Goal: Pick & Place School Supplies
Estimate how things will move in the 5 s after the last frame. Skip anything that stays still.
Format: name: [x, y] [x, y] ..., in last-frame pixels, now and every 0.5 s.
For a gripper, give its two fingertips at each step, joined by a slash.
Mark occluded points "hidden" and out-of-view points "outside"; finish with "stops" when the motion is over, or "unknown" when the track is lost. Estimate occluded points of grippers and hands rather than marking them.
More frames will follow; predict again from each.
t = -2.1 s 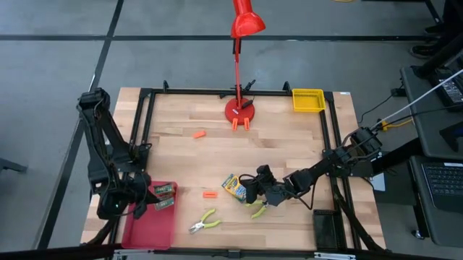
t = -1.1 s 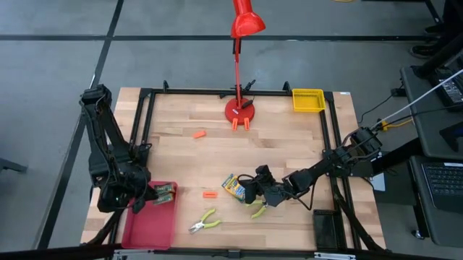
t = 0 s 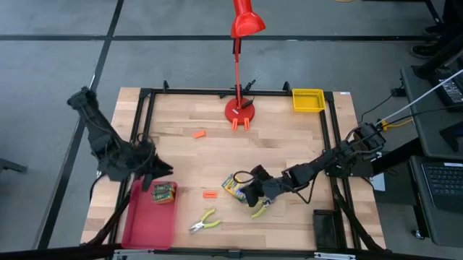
robot's left gripper: [174, 169]/[174, 173] [183, 157]/[183, 161] [185, 150]/[186, 154] [186, 150]/[186, 154] [186, 149]/[187, 151] [190, 153]/[190, 155] stops
robot's right gripper: [241, 191]/[241, 190] [249, 196]/[249, 196] [253, 195]/[253, 195] [249, 189]/[249, 189] [242, 166]/[242, 166] [245, 188]/[245, 188] [243, 183]/[243, 183] stops

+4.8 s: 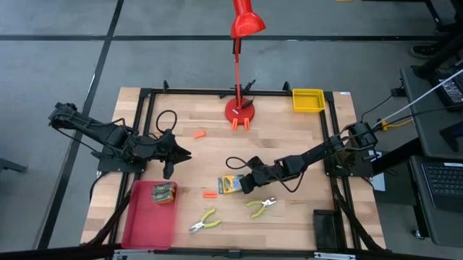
robot's left gripper: [192, 154]/[192, 157] [191, 155]/[192, 158] [192, 156]/[192, 159] [195, 157]/[195, 160] [195, 164]/[195, 167] [199, 169]/[199, 175] [204, 173]/[204, 179] [211, 177]/[211, 183] [212, 180]/[214, 185] [218, 175]/[221, 179] [219, 178]/[222, 182]

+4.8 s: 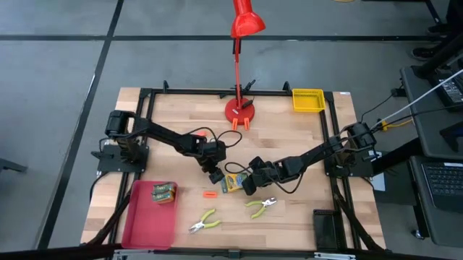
yellow and green crayon box: [234, 182] [234, 183] [234, 183] [226, 180] [203, 173] [177, 179] [154, 195] [145, 209] [142, 215] stops
robot's left gripper: [218, 176]/[221, 181] [221, 178]/[223, 182] [222, 182]/[223, 182] [217, 181]/[217, 181] [206, 172]/[206, 172] [178, 175]/[178, 175] [146, 192]/[146, 192] [138, 210]/[138, 210] [132, 215]/[132, 215] [130, 215]/[130, 215] [140, 217]/[140, 217]
robot's right gripper: [248, 179]/[248, 179] [248, 179]/[248, 179] [248, 179]/[248, 179] [242, 175]/[243, 174] [242, 169]/[244, 167] [240, 168]/[242, 166] [239, 167]/[241, 165] [239, 166]/[241, 164] [239, 166]/[241, 164] [240, 165]/[242, 163] [240, 171]/[243, 168]

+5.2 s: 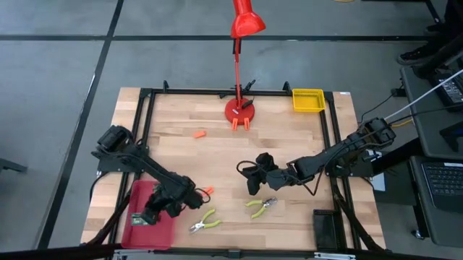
yellow and green crayon box: [145, 216] [149, 213] [155, 212] [160, 212] [162, 209] [162, 208] [162, 208] [162, 208] [162, 208] hidden hidden
robot's left gripper: [143, 215]/[143, 215] [149, 211]/[149, 211] [156, 206]/[156, 208] [168, 193]/[166, 199] [197, 184]/[196, 191] [217, 185]/[217, 192] [211, 184]/[212, 192] [208, 191]/[211, 199] [206, 195]/[209, 202] [200, 196]/[203, 203] [195, 196]/[198, 204]
robot's right gripper: [241, 172]/[243, 170] [241, 174]/[244, 171] [241, 174]/[244, 171] [242, 175]/[244, 172] [244, 180]/[246, 177] [245, 188]/[246, 185] [246, 203]/[247, 200] [262, 206]/[263, 202] [259, 203]/[257, 198] [257, 205]/[254, 197] [257, 207]/[256, 199]

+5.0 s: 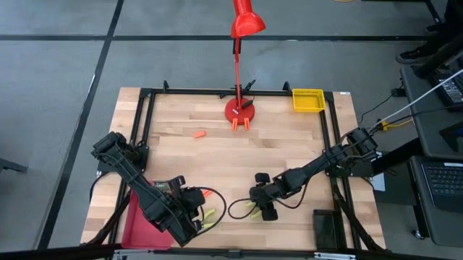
green-handled pliers: [261, 207] [257, 200] [254, 179] [274, 130] [292, 105] [299, 94] [303, 97] [306, 100] stops
robot's left gripper: [195, 196]/[198, 204] [193, 193]/[196, 201] [188, 186]/[193, 192] [179, 161]/[182, 168] [192, 150]/[193, 156] [200, 133]/[202, 139] [201, 136]/[203, 141] [202, 134]/[204, 139] [202, 136]/[204, 140] stops
robot's right gripper: [257, 207]/[256, 199] [251, 201]/[251, 199] [247, 173]/[248, 171] [270, 127]/[272, 126] [291, 99]/[292, 99] [303, 93]/[304, 94] [305, 99]/[305, 100] [312, 100]/[311, 101] [314, 100]/[314, 103] [314, 96]/[314, 100] [311, 92]/[311, 97]

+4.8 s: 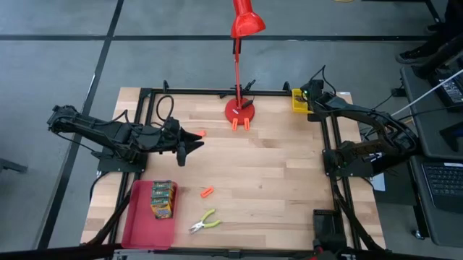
green-handled pliers: [205, 222] [205, 222] [205, 222] [205, 222] [205, 222] [205, 222] [205, 222] [205, 222] [224, 213] [229, 191] [232, 176]
robot's left gripper: [202, 138]/[204, 143] [203, 138]/[204, 143] [196, 153]/[197, 159] [193, 185]/[193, 191] [205, 207]/[206, 214] [204, 209]/[207, 215] [207, 212]/[210, 218] [212, 212]/[213, 216] [232, 199]/[233, 200] [252, 182]/[252, 183] [241, 173]/[241, 173]
robot's right gripper: [313, 94]/[313, 100] [278, 78]/[281, 81] [246, 152]/[247, 148] [239, 168]/[240, 164] [248, 177]/[248, 171] [255, 194]/[254, 188] [259, 200]/[258, 194] [260, 201]/[260, 195] [261, 200]/[261, 193] [266, 195]/[265, 188] [268, 176]/[267, 168]

